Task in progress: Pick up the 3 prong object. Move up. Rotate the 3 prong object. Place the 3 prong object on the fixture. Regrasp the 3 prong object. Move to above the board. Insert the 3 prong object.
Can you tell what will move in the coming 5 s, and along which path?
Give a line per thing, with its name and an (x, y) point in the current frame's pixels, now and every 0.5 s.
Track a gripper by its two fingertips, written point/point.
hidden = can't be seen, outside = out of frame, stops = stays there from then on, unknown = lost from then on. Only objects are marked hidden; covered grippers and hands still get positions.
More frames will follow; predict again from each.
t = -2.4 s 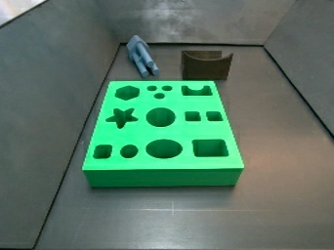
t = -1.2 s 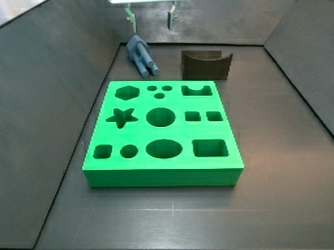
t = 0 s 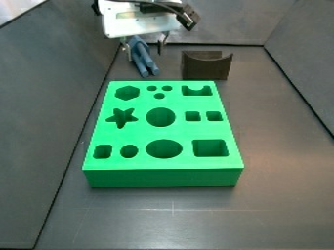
blue three-prong object: (141, 55) (138, 55) (134, 56) (131, 56) (131, 57) (130, 48) (135, 32) (144, 22) (147, 22) (151, 22) (155, 23)
gripper: (159, 56)/(132, 61) (154, 65)/(128, 71) (149, 66)/(124, 72) (142, 69)/(130, 71) (142, 69)/(130, 71) (141, 61)/(129, 64) (149, 42)/(137, 45) (156, 33)/(143, 35) (156, 34)/(142, 34) stops

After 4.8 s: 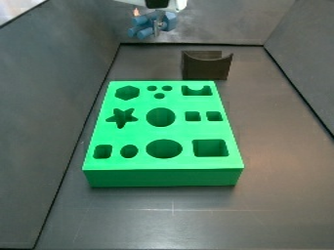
blue three-prong object: (154, 23) (157, 23) (158, 24) (159, 27) (160, 29) (159, 30) (156, 32) (151, 34) (148, 41) (146, 52) (147, 63)
gripper: (155, 35)/(144, 33) (153, 36)/(145, 32) (151, 37)/(147, 32) (149, 37)/(150, 31) (146, 37)/(152, 32) (145, 36)/(154, 32) (143, 35)/(155, 33) (143, 35)/(156, 34) (142, 34)/(156, 34) (143, 52)/(155, 52) (138, 64)/(161, 64)

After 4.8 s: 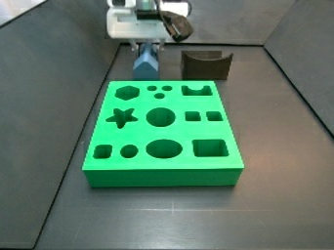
gripper: (143, 61)/(156, 61) (137, 60)/(164, 59) (135, 43)/(164, 42) (133, 30)/(163, 28) (135, 36)/(162, 30) (138, 37)/(159, 29) (142, 39)/(154, 28) (148, 39)/(149, 28) (153, 39)/(144, 28) (158, 38)/(140, 29) (161, 36)/(136, 30)

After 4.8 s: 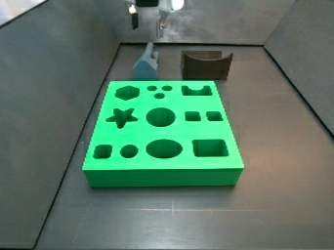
blue three-prong object: (147, 63) (147, 63) (147, 63) (146, 63) (146, 63) (146, 62) (145, 49) (145, 30) (144, 9) (145, 0) (159, 0)
gripper: (160, 37)/(138, 29) (163, 35)/(135, 31) (164, 33)/(134, 33) (163, 45)/(134, 44) (162, 60)/(135, 59) (156, 64)/(144, 63) (156, 49)/(143, 49) (156, 34)/(143, 34) (156, 11)/(141, 11) outside outside

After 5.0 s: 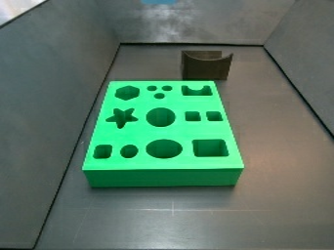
blue three-prong object: (159, 0) (177, 0) (195, 0) (211, 0) (213, 0) (215, 10) (214, 34) (212, 47) stops
gripper: outside outside (202, 2)/(185, 2) (218, 7)/(202, 8) (222, 7)/(205, 8) (218, 28)/(203, 28) (215, 56)/(201, 56) (224, 60)/(194, 58) (230, 36)/(197, 34) (237, 18)/(201, 15) outside

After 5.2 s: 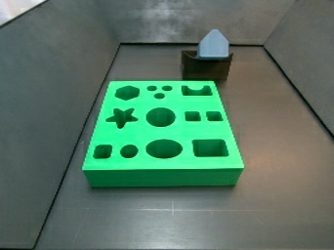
blue three-prong object: (211, 49) (211, 49) (211, 49) (211, 49) (211, 49) (211, 49) (211, 49) (211, 49) (211, 49) (225, 24) (234, 6)
gripper: outside outside outside outside outside outside (234, 12)/(197, 11) (229, 38)/(195, 38) (219, 52)/(204, 52) (233, 26)/(218, 26) outside

